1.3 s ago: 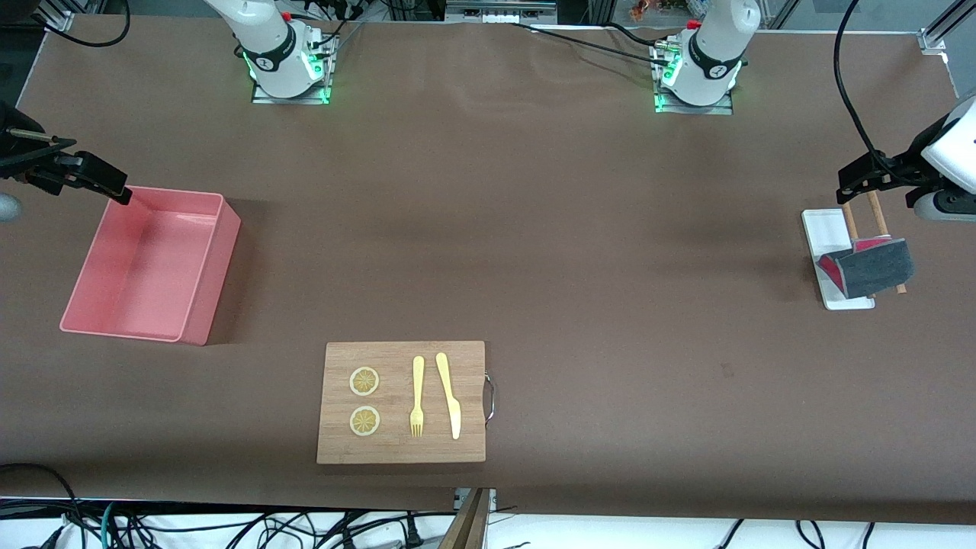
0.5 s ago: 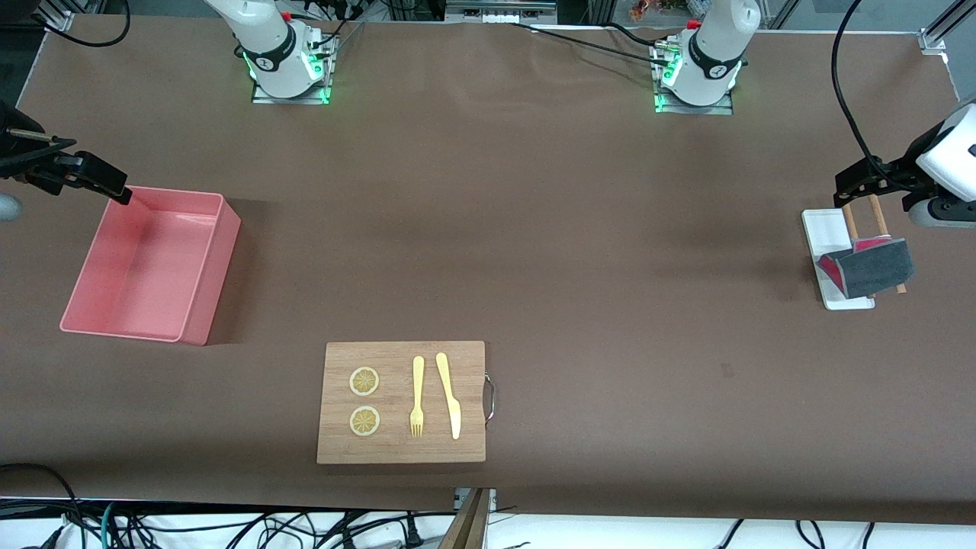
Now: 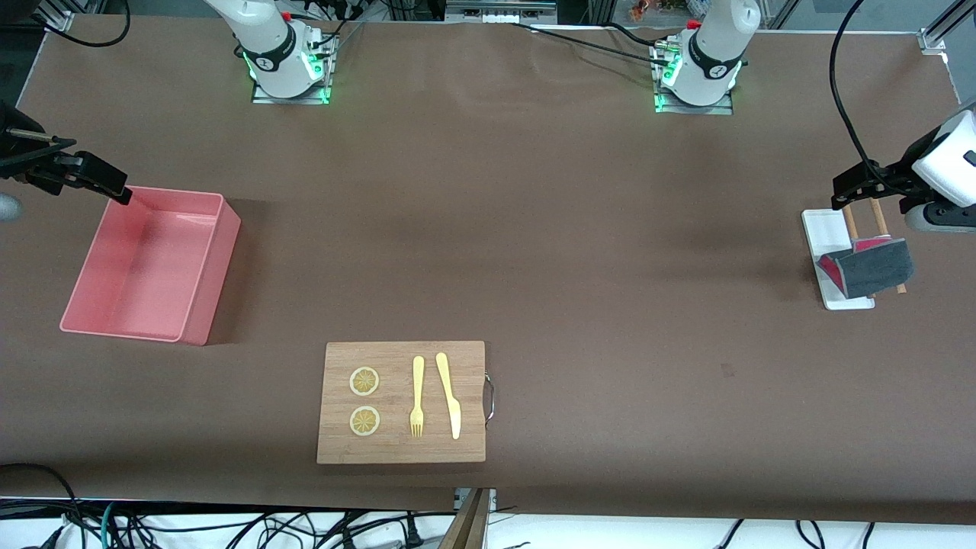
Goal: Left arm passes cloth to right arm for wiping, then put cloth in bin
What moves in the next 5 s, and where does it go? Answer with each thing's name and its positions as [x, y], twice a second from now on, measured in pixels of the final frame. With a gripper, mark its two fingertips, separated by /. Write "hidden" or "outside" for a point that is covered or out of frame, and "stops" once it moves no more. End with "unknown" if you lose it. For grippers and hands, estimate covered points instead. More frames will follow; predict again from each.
robot's left gripper: [836, 203]/[899, 206] [839, 204]/[902, 206] [842, 204]/[905, 206] [858, 213]/[918, 213] [860, 229]/[912, 245] [861, 243]/[902, 270] [858, 245]/[891, 277] [864, 254]/[890, 290] [863, 258]/[886, 294] [862, 261]/[883, 292] [863, 265]/[878, 288]
robot's right gripper: [62, 190]/[125, 199] [62, 190]/[125, 199] [62, 190]/[125, 199] [61, 190]/[125, 199] [61, 190]/[125, 199] [62, 190]/[125, 199] [64, 192]/[127, 201] [70, 192]/[132, 201] [71, 192]/[132, 201] [79, 199]/[139, 207] [85, 202]/[144, 210]

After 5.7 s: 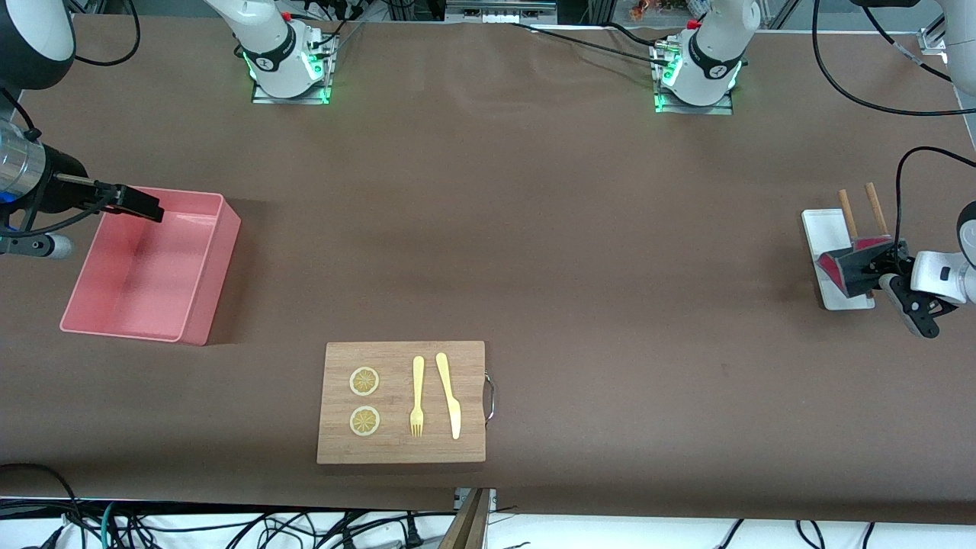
grey and pink cloth: [863, 267] [860, 267] [857, 269] [799, 260] [678, 248] [592, 224] [529, 216] [495, 211] [479, 212] stops
robot's left gripper: [867, 268]/[877, 284] [878, 277]/[879, 278] [891, 266]/[892, 267] [856, 260]/[857, 261] [705, 243]/[706, 245] [606, 218]/[607, 219] [541, 215]/[543, 215] [496, 205]/[497, 205] [483, 212]/[484, 212] stops
robot's right gripper: [101, 208]/[158, 216] [123, 207]/[176, 219] [173, 217]/[221, 234] [231, 232]/[273, 253] [300, 240]/[335, 270] [368, 244]/[396, 279] [412, 241]/[437, 278] [425, 236]/[448, 274] [431, 226]/[455, 265] [447, 215]/[465, 247] [462, 230]/[463, 232]

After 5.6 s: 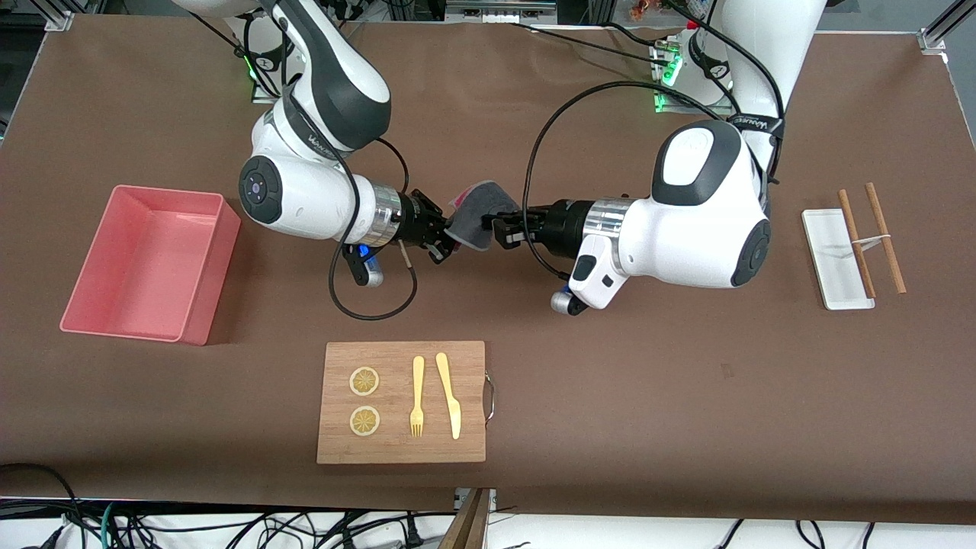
grey and pink cloth: [482, 215] [477, 240] [474, 247] [454, 234] [440, 239] [370, 245] [327, 250] [314, 255] [342, 265] [413, 261] [437, 258]
robot's left gripper: [485, 218]/[490, 216] [484, 227]/[517, 214] [511, 227]/[554, 214] [587, 248]/[627, 237] [716, 225]/[757, 216] [767, 196]/[820, 196] [765, 179]/[824, 182] [782, 192]/[843, 195] [788, 196]/[850, 199] [789, 195]/[851, 199] [807, 198]/[869, 199]
robot's right gripper: [459, 233]/[460, 234] [458, 234]/[458, 235] [454, 229]/[455, 230] [440, 222]/[441, 223] [409, 231]/[409, 231] [336, 242]/[336, 242] [274, 251]/[275, 252] [287, 256]/[288, 256] [346, 255]/[347, 256] [416, 243]/[417, 244] [459, 235]/[459, 236]

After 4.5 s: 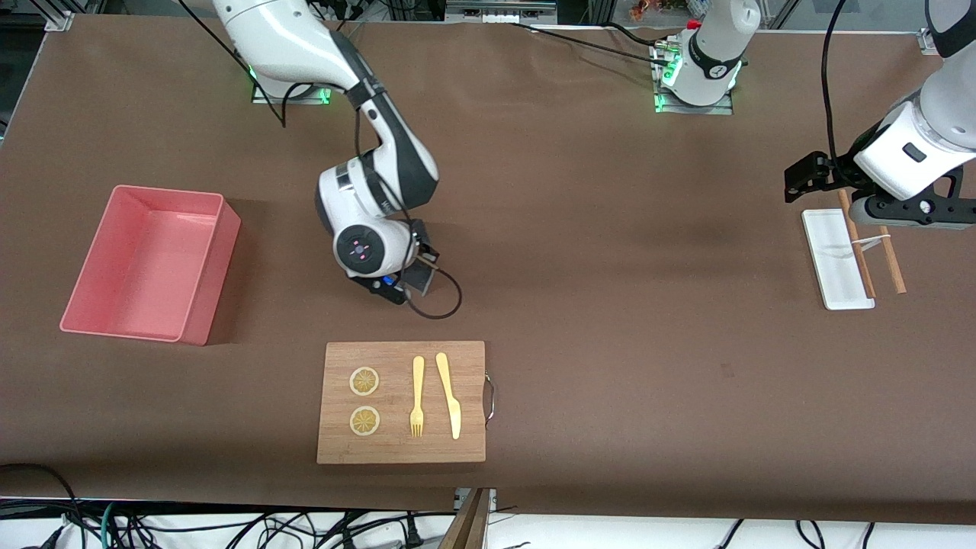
grey and pink cloth: [412, 261] [436, 258] [444, 256] [403, 257] [350, 264] [310, 268] [229, 265] [144, 243] [128, 239] [144, 251] [155, 255]
robot's right gripper: [414, 243]/[415, 244] [458, 235]/[459, 236] [442, 245]/[443, 245] [370, 259]/[371, 259] [308, 267]/[309, 267] [275, 275]/[275, 275] [210, 246]/[211, 246] [111, 224]/[113, 224] [80, 225]/[81, 225] [109, 246]/[110, 246] [123, 253]/[124, 253]

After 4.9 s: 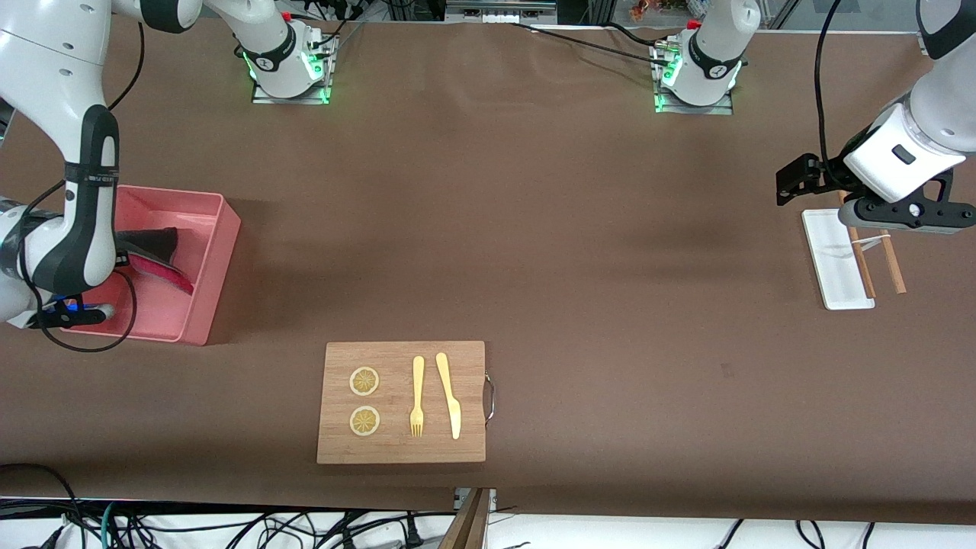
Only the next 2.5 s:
grey and pink cloth: [151, 255] [172, 256] [181, 256] stops
robot's right gripper: [118, 251]/[120, 251] [148, 262]/[153, 262] [110, 268]/[146, 265] [75, 219]/[125, 219] [89, 174]/[146, 181] [84, 174]/[144, 180]

